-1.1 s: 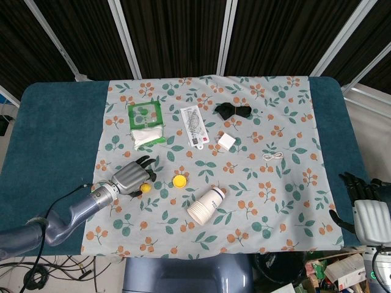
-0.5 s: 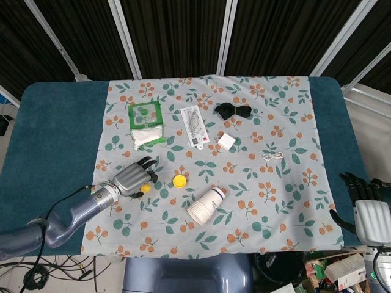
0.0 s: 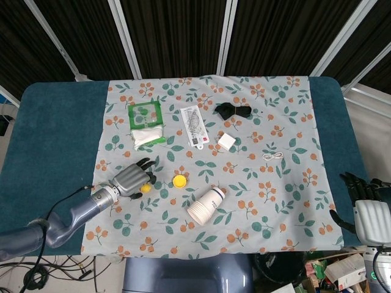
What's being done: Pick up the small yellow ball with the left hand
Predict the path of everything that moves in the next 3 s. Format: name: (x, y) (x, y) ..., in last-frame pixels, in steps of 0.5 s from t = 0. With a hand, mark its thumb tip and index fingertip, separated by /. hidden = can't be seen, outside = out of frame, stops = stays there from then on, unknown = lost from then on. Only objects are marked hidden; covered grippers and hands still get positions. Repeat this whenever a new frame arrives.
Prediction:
small yellow ball: (145, 187) (144, 188) (145, 188) (156, 175) (177, 175) (178, 181) (179, 182)
left robot hand: (142, 194)/(153, 184) (141, 194)/(150, 185) (142, 193)/(149, 185) (153, 179)/(159, 170) (174, 179)/(181, 170) (177, 185)/(184, 177) (176, 187)/(190, 171)

